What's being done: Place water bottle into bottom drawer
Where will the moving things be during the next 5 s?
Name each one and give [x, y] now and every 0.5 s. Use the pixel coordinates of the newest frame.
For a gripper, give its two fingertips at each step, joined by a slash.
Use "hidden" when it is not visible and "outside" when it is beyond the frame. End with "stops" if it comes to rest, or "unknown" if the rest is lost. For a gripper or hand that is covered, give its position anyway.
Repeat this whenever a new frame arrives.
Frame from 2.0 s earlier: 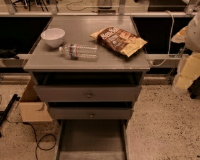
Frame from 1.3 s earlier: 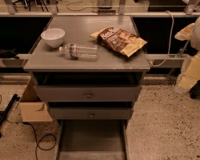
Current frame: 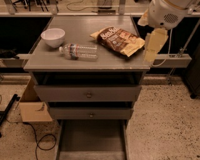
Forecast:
robot gripper with yellow fingers: [147, 65]/[138, 23] [145, 64]/[138, 25] [143, 63]/[140, 28] [135, 61]/[135, 28] [124, 60]/[124, 28] [115, 59]/[115, 29] [115, 58]/[115, 30] [108, 55]/[110, 30] [103, 55]/[106, 31] [99, 56]/[102, 33] [93, 57]/[95, 34]

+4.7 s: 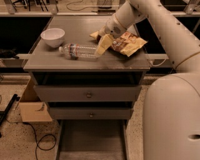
clear plastic water bottle: [79, 52] [79, 52] [79, 52] [79, 51] [78, 51] [78, 51] [78, 51] [89, 47] [99, 44] [109, 46] [119, 47]
robot gripper with yellow fingers: [97, 56]/[99, 33] [91, 58]/[93, 35] [87, 59]/[89, 37] [84, 59]/[86, 41] [82, 56]/[83, 46] [82, 55]/[83, 46] [82, 55]/[83, 46] [92, 53]/[93, 43] [101, 50]/[103, 40] [111, 52]/[114, 40] [121, 55]/[124, 41]

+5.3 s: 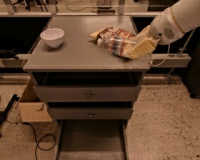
clear plastic water bottle: [125, 48] [128, 54] [130, 59] [130, 72] [132, 85] [125, 87] [112, 97] [108, 110] [103, 123] [100, 127] [97, 128]
robot gripper with yellow fingers: [128, 56]/[131, 42] [131, 62]/[134, 47] [134, 67]/[136, 52] [132, 81]/[134, 66] [134, 93]/[136, 78] [128, 95]/[130, 82] [115, 104]/[118, 92] [111, 117]/[114, 104] [107, 130]/[110, 117] [103, 134]/[105, 122] [100, 134]/[102, 123]

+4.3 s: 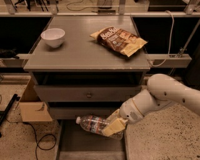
clear plastic water bottle: [100, 127] [98, 127] [98, 127] [99, 126] [101, 128] [103, 130] [103, 131] [102, 132] [99, 135] [100, 138] [99, 138]
robot gripper with yellow fingers: [103, 133]/[106, 121] [101, 134]/[103, 122] [100, 132]/[103, 122] [101, 131]/[104, 122] [102, 132]/[105, 124] [103, 134]/[106, 126] [103, 134]/[106, 127] [102, 135]/[105, 128] [100, 137]/[103, 130] [101, 139]/[104, 133] [101, 141]/[104, 134]

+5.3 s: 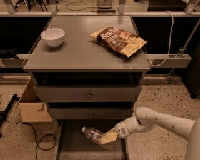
clear plastic water bottle: [99, 138] [97, 137] [96, 137] [95, 137] [94, 137] [94, 137] [88, 133] [87, 134] [88, 137] [90, 139] [91, 140]
robot gripper with yellow fingers: [100, 142]/[103, 134] [99, 142]/[102, 133] [97, 142]/[100, 133] [96, 142]/[98, 133] [95, 141]/[98, 133] [94, 141]/[97, 133] [88, 137]/[91, 130] [87, 137]/[90, 130] [88, 140]/[91, 134] [90, 143]/[93, 136] [91, 144]/[94, 137]

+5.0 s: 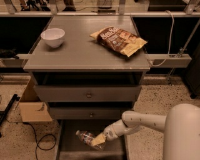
clear plastic water bottle: [91, 140] [89, 139] [89, 146] [90, 152] [93, 153] [90, 143] [89, 140] [88, 140] [87, 140] [87, 140] [86, 139]
robot gripper with yellow fingers: [91, 144]/[94, 137] [89, 142]/[92, 136] [90, 150]/[93, 143] [92, 158]/[95, 149] [95, 159]/[98, 150] [91, 148]/[94, 140] [89, 144]/[92, 137] [89, 145]/[92, 137] [88, 146]/[91, 138] [87, 145]/[90, 137] [87, 143]/[90, 136]

